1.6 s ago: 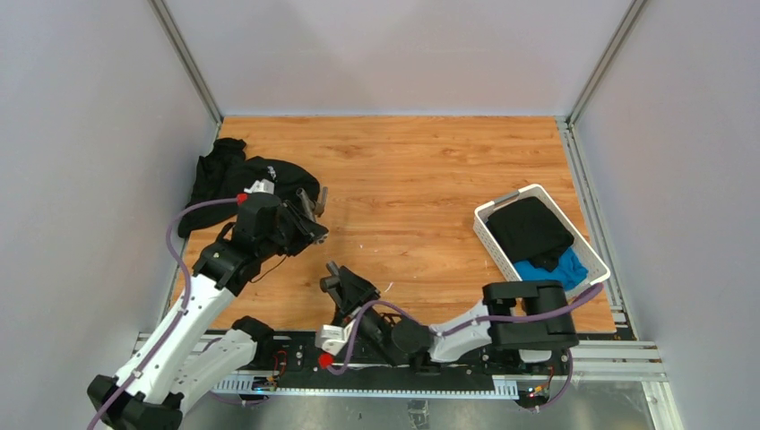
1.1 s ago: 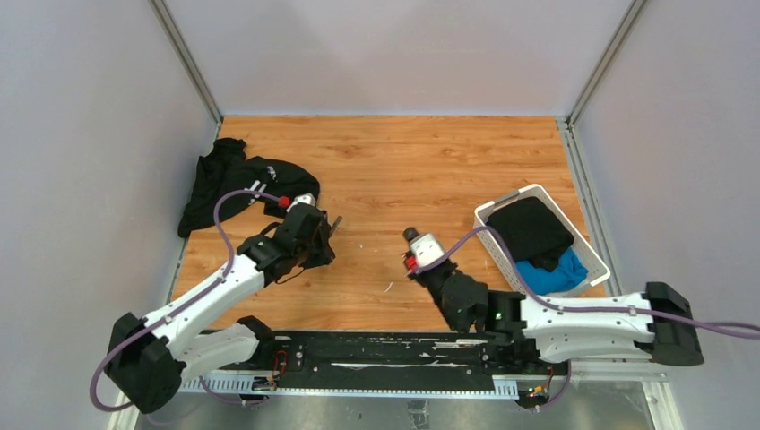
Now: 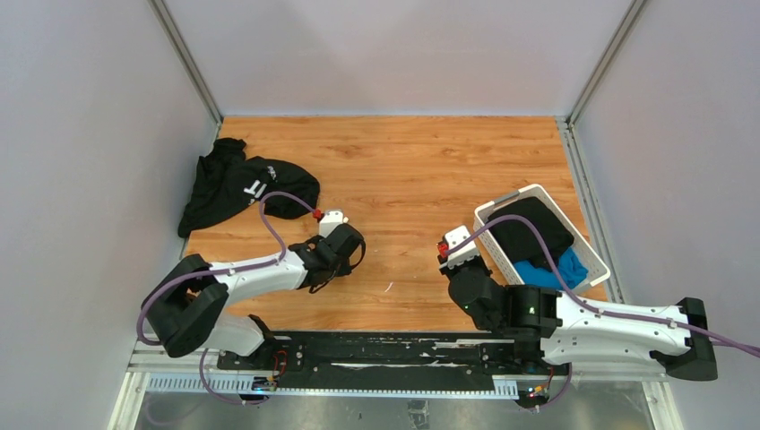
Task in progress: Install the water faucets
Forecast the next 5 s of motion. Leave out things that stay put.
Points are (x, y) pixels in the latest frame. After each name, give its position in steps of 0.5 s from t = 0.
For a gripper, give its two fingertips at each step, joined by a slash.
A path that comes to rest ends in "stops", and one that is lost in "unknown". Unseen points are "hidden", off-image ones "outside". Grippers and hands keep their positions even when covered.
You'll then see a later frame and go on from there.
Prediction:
robot's left gripper: (334, 263)/(344, 262) (334, 263)/(349, 263) (330, 265)/(343, 265) (330, 257)/(344, 258) (329, 256)/(342, 257) (324, 259)/(339, 262) (325, 255)/(341, 260) (326, 257)/(340, 261) (329, 258)/(337, 261) (328, 213)/(336, 211) (334, 209)/(337, 203)
robot's right gripper: (452, 247)/(462, 243) (458, 247)/(469, 242) (458, 248)/(468, 244) (458, 250)/(468, 245) (458, 250)/(468, 246) (458, 250)/(468, 246) (460, 250)/(470, 246) (461, 250)/(471, 246) (461, 251)/(471, 247) (441, 250)/(450, 244) (373, 265)/(378, 254)

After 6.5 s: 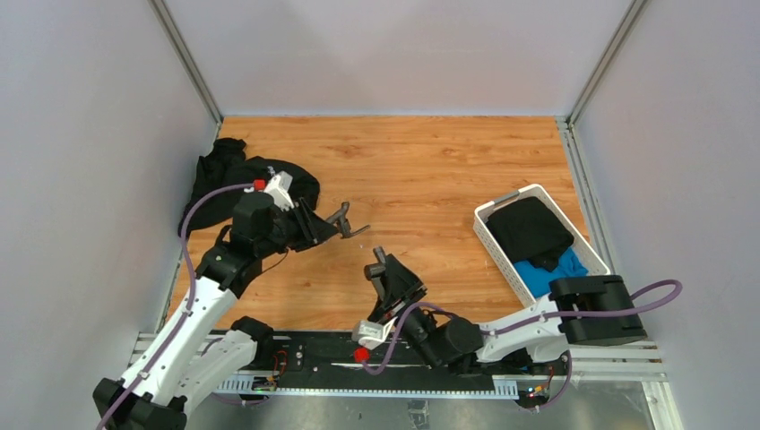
metal faucet with lever handle: (341, 223) (339, 229) (337, 235) (341, 236) (347, 235) (349, 235) (350, 235) hidden hidden hidden hidden
metal tee pipe fitting: (378, 264) (392, 259) (406, 254) stops
robot's left gripper: (330, 231)/(337, 228) (337, 243)/(345, 243) (330, 255)/(338, 255) (337, 257)/(346, 256) (329, 260)/(347, 258) (322, 263)/(346, 264) (316, 258)/(347, 263) (319, 254)/(350, 265) (324, 259)/(341, 265) stops
robot's right gripper: (380, 261)/(385, 256) (412, 252)/(420, 246) (413, 253)/(421, 247) (412, 254)/(419, 248) stops

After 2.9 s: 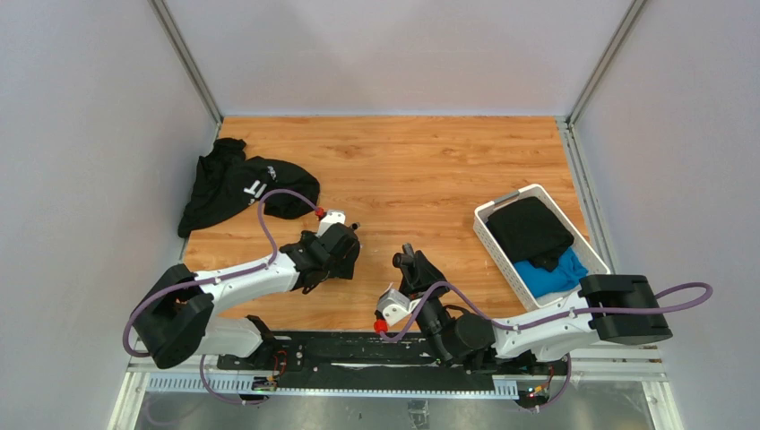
robot's left gripper: (314, 261)/(346, 265) (317, 255)/(349, 265) (323, 259)/(342, 265) (326, 257)/(342, 264) (328, 258)/(340, 262) (327, 258)/(340, 263) (324, 257)/(342, 264) (332, 261)/(342, 265) (324, 259)/(346, 266) (336, 265)/(344, 267) (337, 259)/(345, 259)

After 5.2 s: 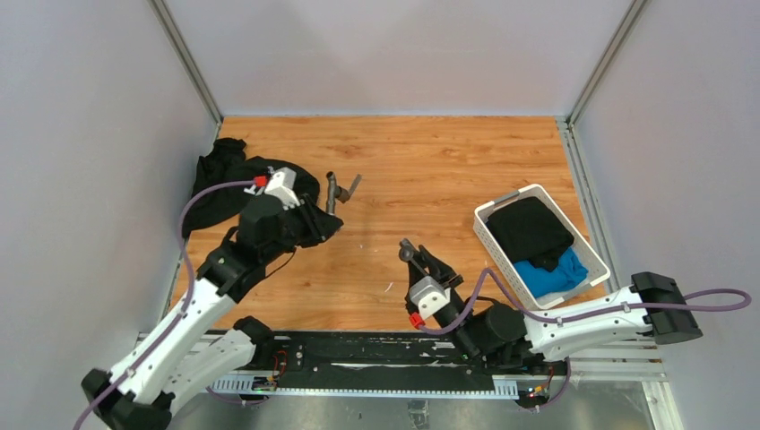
metal faucet with lever handle: (337, 196) (337, 193) (352, 184) (316, 154) (308, 151) (320, 167) (338, 183) (345, 188) (348, 192) stops
metal tee pipe fitting: (407, 251) (375, 263) (406, 243) (405, 253) (402, 238) (398, 204) (374, 187) (357, 196) hidden hidden hidden
robot's left gripper: (335, 222)/(341, 220) (341, 217)/(344, 214) (357, 209)/(356, 206) (326, 173)/(318, 175) (321, 170)/(313, 172) (329, 191)/(327, 190) (343, 211)/(343, 211) (347, 218)/(347, 218) (352, 225)/(352, 225) (358, 229)/(359, 229) (362, 233)/(364, 233)
robot's right gripper: (406, 254)/(416, 246) (356, 275)/(358, 270) (403, 247)/(412, 239) (409, 256)/(417, 248) (402, 261)/(410, 252) (375, 244)/(382, 236) (367, 203)/(375, 194) (358, 214)/(366, 204) (352, 208)/(360, 199) (350, 210)/(356, 199) (343, 211)/(348, 200)

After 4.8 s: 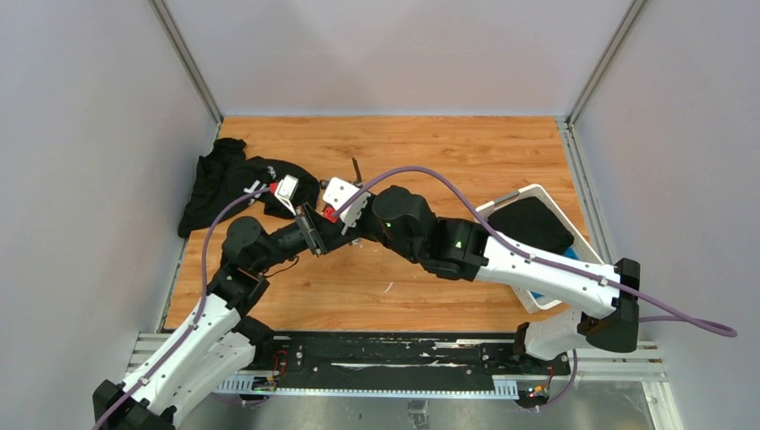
metal faucet with lever handle: (347, 196) (337, 194) (328, 192) (326, 189) (324, 187) (328, 182) stops
metal tee pipe fitting: hidden hidden (388, 223) (378, 240) (364, 255) (360, 257) (361, 255) (359, 249) (356, 242) stops
robot's left gripper: (361, 232)/(363, 231) (362, 236)/(364, 236) (357, 225)/(359, 225) (341, 224)/(346, 223) (344, 223)/(347, 223) (349, 218)/(351, 217) stops
robot's right gripper: (347, 210)/(352, 199) (339, 215)/(343, 204) (388, 227)/(395, 216) (388, 239)/(395, 230) (364, 252)/(368, 248) (357, 261)/(359, 259) (360, 254)/(363, 254) (363, 234)/(366, 234) (359, 233)/(362, 233) stops

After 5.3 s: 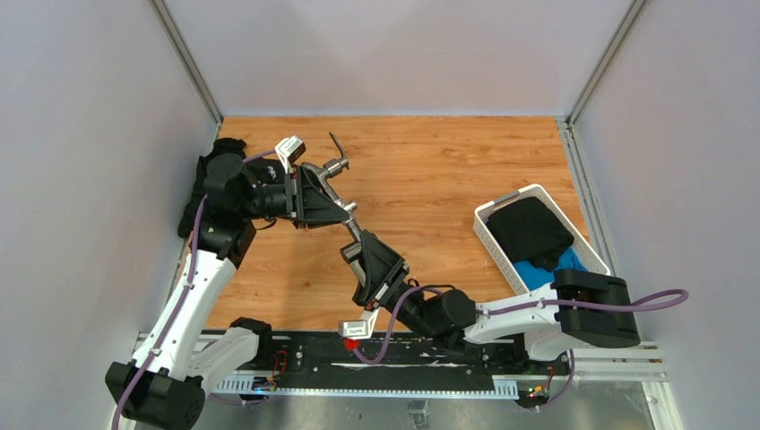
metal faucet with lever handle: (331, 178) (330, 176) (330, 175) (329, 173) (328, 172) (327, 172) (325, 171) (324, 170) (322, 168) stops
metal tee pipe fitting: (354, 241) (355, 238) (356, 235) (358, 232) (360, 229) (364, 227) (365, 225) (365, 225) stops
robot's right gripper: (356, 234)/(360, 232) (357, 232)/(363, 229) (358, 230)/(365, 225) (358, 229)/(367, 222) (357, 226)/(368, 219) (357, 227)/(367, 220) (356, 227)/(366, 221) (355, 224)/(366, 217) stops

